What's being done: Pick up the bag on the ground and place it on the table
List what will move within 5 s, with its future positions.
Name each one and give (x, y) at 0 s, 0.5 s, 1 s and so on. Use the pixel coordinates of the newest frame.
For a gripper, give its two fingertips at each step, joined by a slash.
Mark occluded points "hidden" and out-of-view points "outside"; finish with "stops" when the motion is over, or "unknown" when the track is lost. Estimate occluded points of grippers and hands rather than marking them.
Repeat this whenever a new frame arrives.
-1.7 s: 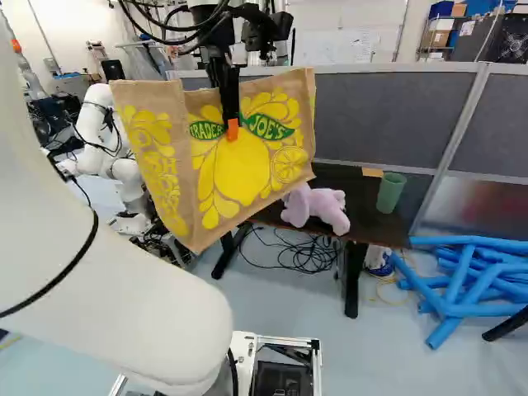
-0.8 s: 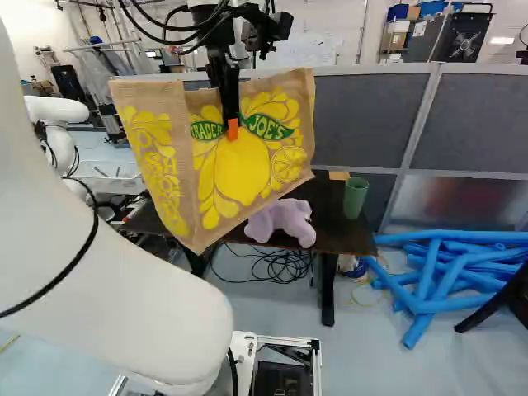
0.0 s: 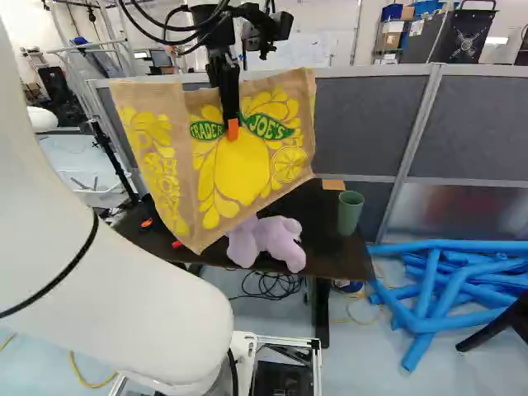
burlap tote bag with yellow lemon print: (216, 152) (221, 149) (227, 146) (233, 143) (237, 139) (239, 137) (245, 134) (256, 130) (267, 126) (271, 124) (271, 123)
black gripper with orange fingertips: (232, 139)/(234, 136) (235, 137)/(238, 134) (239, 135)/(242, 132) (244, 132)/(246, 129) (246, 129)/(248, 126) (248, 127)/(250, 125) (251, 126)/(252, 123) (255, 124)/(256, 121) (259, 122)/(260, 119) stops

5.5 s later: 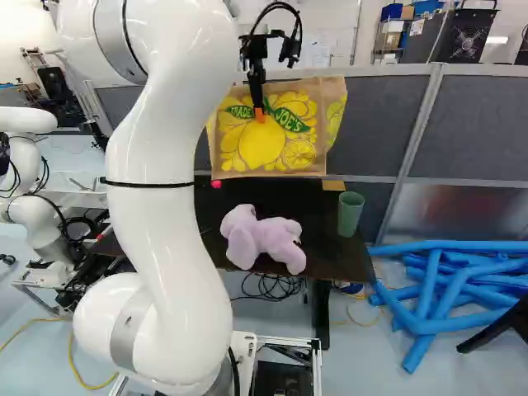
burlap tote bag with yellow lemon print: (271, 127) (272, 135) (272, 143) (273, 151) (274, 158) (275, 163) (275, 167) (276, 172) stops
black gripper with orange fingertips: (260, 123)/(262, 120) (261, 130)/(263, 127) (262, 137)/(264, 134) (263, 145)/(265, 142) (265, 151)/(266, 148) (266, 156)/(267, 153) (265, 159)/(268, 155) (263, 159)/(270, 150) (261, 155)/(270, 144) (259, 148)/(268, 138) (257, 140)/(266, 133)

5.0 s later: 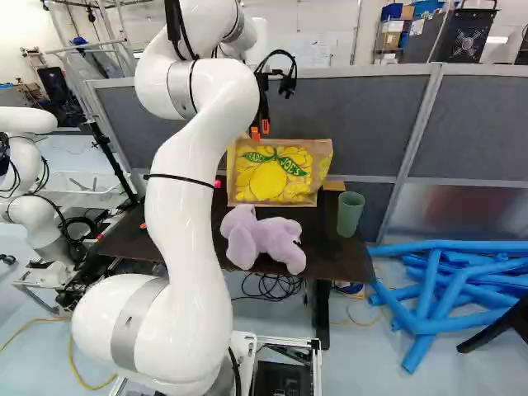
burlap tote bag with yellow lemon print: (276, 172) (277, 168) (278, 163) (280, 157) (283, 148) (285, 141) (286, 137) stops
black gripper with orange fingertips: (257, 140)/(266, 133) (256, 137)/(266, 129) (255, 133)/(265, 125) (255, 130)/(265, 122) (255, 130)/(265, 122) (255, 130)/(265, 122) (255, 130)/(265, 122) (255, 131)/(265, 122) (255, 132)/(264, 124) (257, 135)/(263, 127) (260, 140)/(262, 136)

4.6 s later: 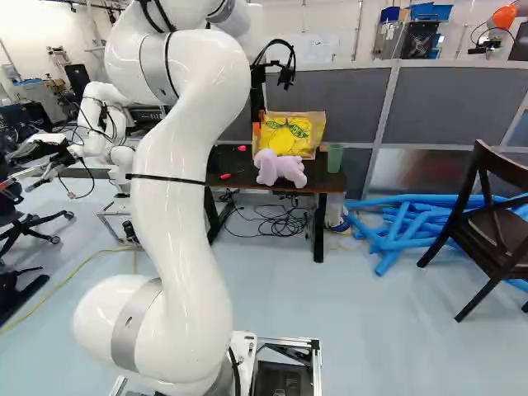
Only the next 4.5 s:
black gripper with orange fingertips: (257, 135)/(262, 128) (261, 141)/(262, 138) (264, 148)/(266, 145) (268, 156)/(269, 153) (270, 163)/(272, 161) (271, 171)/(273, 168) (271, 179)/(272, 176) (269, 185)/(271, 181) (268, 190)/(269, 186) (266, 195)/(268, 191)

